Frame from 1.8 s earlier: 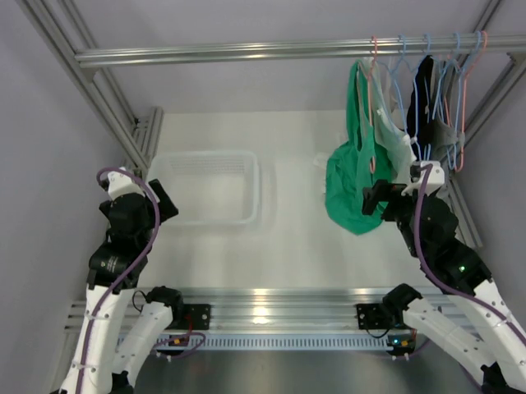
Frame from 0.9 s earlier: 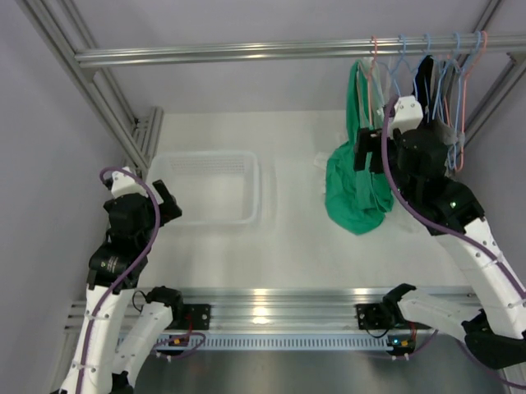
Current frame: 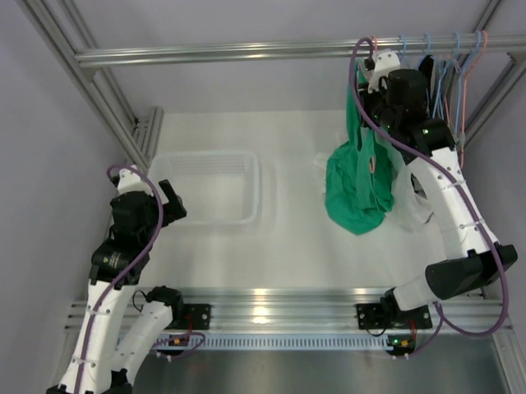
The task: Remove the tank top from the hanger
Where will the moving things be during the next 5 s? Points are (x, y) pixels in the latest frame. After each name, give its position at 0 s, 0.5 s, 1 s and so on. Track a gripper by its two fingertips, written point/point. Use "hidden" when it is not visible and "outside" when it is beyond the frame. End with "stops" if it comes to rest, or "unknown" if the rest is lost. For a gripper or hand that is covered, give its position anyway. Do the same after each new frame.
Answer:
green tank top: (360, 171) (359, 169) (357, 168) (353, 173) (355, 184) (352, 192) (339, 184) (325, 173) (333, 203) (337, 223) (337, 229)
pink hanger: (368, 103) (368, 98) (366, 101) (358, 131) (364, 160) (368, 170) (358, 173) (353, 174) (349, 152) (360, 119) (369, 122)
robot's left gripper: (149, 210)/(179, 199) (150, 210)/(181, 199) (150, 210)/(181, 199) (181, 192)/(209, 188) (287, 145)/(318, 160) (304, 130)/(320, 139) (292, 116)/(292, 116) (254, 74)/(254, 74) (306, 112)/(306, 112) (333, 206)/(333, 206) (297, 218)/(320, 230)
robot's right gripper: (359, 109)/(366, 107) (363, 100)/(363, 100) (364, 95)/(365, 95) (355, 135)/(355, 135) (366, 168)/(366, 168) (370, 178)/(370, 178) (364, 175)/(364, 174) (367, 191)/(367, 190) (374, 187)/(374, 187) (349, 138)/(350, 138) (378, 151)/(379, 151)

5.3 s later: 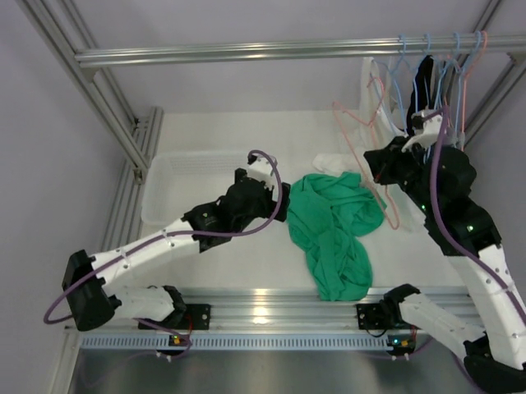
green tank top: (336, 229) (336, 229) (336, 229) (336, 229) (336, 229) (336, 229) (329, 224) (316, 215) (270, 169) (227, 143) (199, 181)
pink hanger: (367, 149) (360, 105) (345, 94) (340, 102) stops
robot's left gripper: (259, 191)/(289, 201) (251, 201)/(279, 212) (255, 208)/(282, 221) (260, 213)/(286, 226) (296, 211)/(319, 227) (318, 229)/(340, 246) (314, 240)/(316, 241) (297, 180)/(301, 182) (250, 121)/(255, 121) (192, 92)/(196, 90) (179, 146)/(182, 144)
robot's right gripper: (366, 152)/(366, 152) (357, 107)/(358, 107) (343, 100)/(343, 100) (325, 113)/(357, 114) (374, 147)/(409, 146) (386, 174)/(422, 168) (384, 178)/(420, 169) (385, 178)/(421, 169) (387, 177)/(424, 168) (384, 175)/(422, 167) (380, 174)/(417, 165)

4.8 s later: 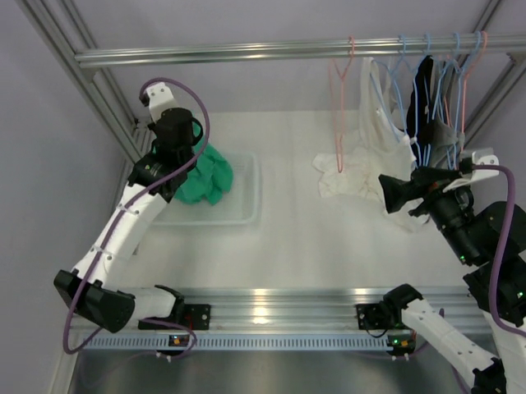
green tank top: (200, 170) (198, 193) stops
white tank top: (392, 156) (392, 156) (392, 156) (392, 156) (392, 156) (389, 155) (385, 153) (383, 155) (387, 162) (394, 189) (398, 215)
blue hanger: (397, 98) (397, 98) (397, 98) (397, 98) (397, 98) (394, 96) (391, 96) (391, 107) (402, 134) (423, 171) (439, 189)
robot's left gripper: (175, 127)/(179, 126) (184, 170)/(187, 168) (177, 180)/(202, 164) (177, 160)/(206, 158) (187, 196)/(215, 195) (187, 197)/(215, 197) (189, 198)/(217, 199) (190, 199)/(218, 200) (204, 198)/(229, 199) (310, 184)/(333, 211) (360, 122)/(389, 150)
robot's right gripper: (382, 174)/(418, 166) (374, 172)/(410, 164) (369, 150)/(406, 143) (386, 108)/(415, 104) (383, 108)/(402, 103) (382, 111)/(382, 111) (384, 101)/(385, 101) (388, 105)/(389, 105) (405, 136)/(405, 136) (429, 175)/(430, 174) (450, 202)/(451, 202)

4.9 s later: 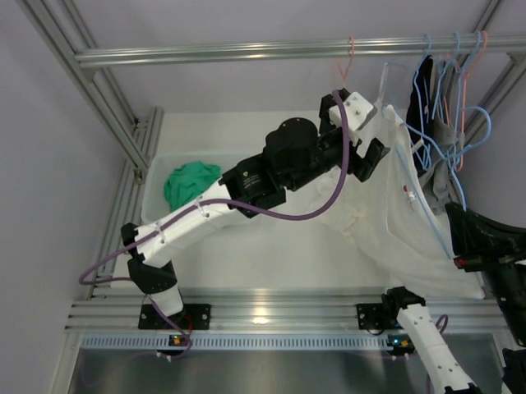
white tank top: (398, 215) (397, 215) (382, 215) (366, 215) (351, 218) (350, 228) (348, 237) (347, 244) stops
blue hanger: (440, 189) (432, 192) (409, 176) (386, 160) (362, 142) (376, 135) (390, 128) (417, 138) (407, 154) (392, 131) (387, 107)
robot's left gripper: (358, 121)/(388, 148) (367, 123)/(384, 140) (360, 115)/(360, 115) (308, 86)/(308, 86) (306, 166)/(306, 166) (317, 244)/(317, 244) (331, 246)/(331, 246) (311, 239)/(314, 241) (268, 217)/(296, 228) (239, 215)/(269, 225) (235, 221)/(265, 232)
robot's right gripper: (451, 201)/(452, 201) (443, 207)/(443, 207) (435, 212)/(436, 211) (416, 218)/(417, 218) (365, 163)/(365, 163) (346, 149)/(346, 148) (345, 174)/(345, 174) (443, 160)/(443, 159) (405, 161)/(405, 161) (382, 124)/(383, 124) (387, 105)/(387, 104)

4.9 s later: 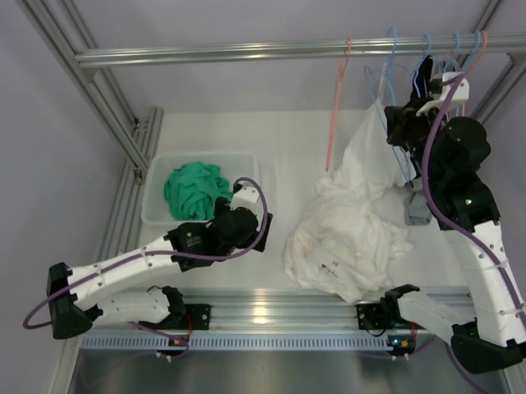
white tank top: (347, 245) (347, 245) (347, 245) (347, 245) (344, 246) (312, 241) (269, 199) (221, 149) (212, 163) (207, 178) (202, 191)
blue hanger: (390, 108) (372, 101) (366, 99) stops
robot's left gripper: (234, 221)/(264, 231) (244, 227)/(273, 239) (286, 225)/(310, 243) (334, 234)/(356, 252) (341, 246)/(342, 247) (296, 219)/(297, 219) (258, 171)/(259, 171) (186, 95)/(187, 94) (185, 147)/(185, 146) (175, 165)/(176, 165) (185, 192)/(186, 191)
robot's right gripper: (388, 107)/(388, 107) (371, 108)/(371, 108) (362, 130)/(395, 127) (409, 163)/(448, 158) (402, 173)/(441, 165) (401, 174)/(439, 165) (401, 174)/(439, 164) (394, 170)/(432, 161) (392, 169)/(429, 160) (386, 167)/(422, 158) (384, 169)/(419, 159)

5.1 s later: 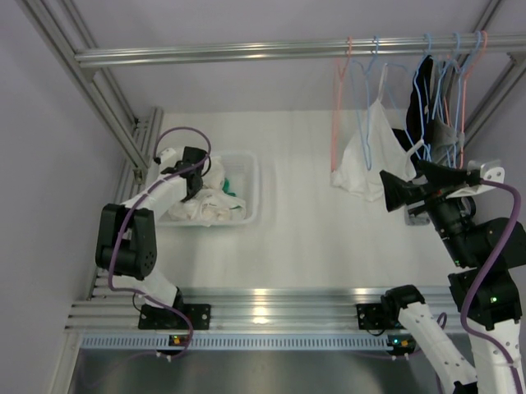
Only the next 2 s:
robot's left gripper: (184, 195)/(185, 194) (162, 181)/(184, 163) (147, 160)/(179, 148) (140, 208)/(172, 196) (138, 212)/(170, 200)
robot's right gripper: (383, 169)/(419, 159) (382, 170)/(417, 159) (385, 162)/(423, 160) (389, 191)/(427, 190) (389, 195)/(427, 195)

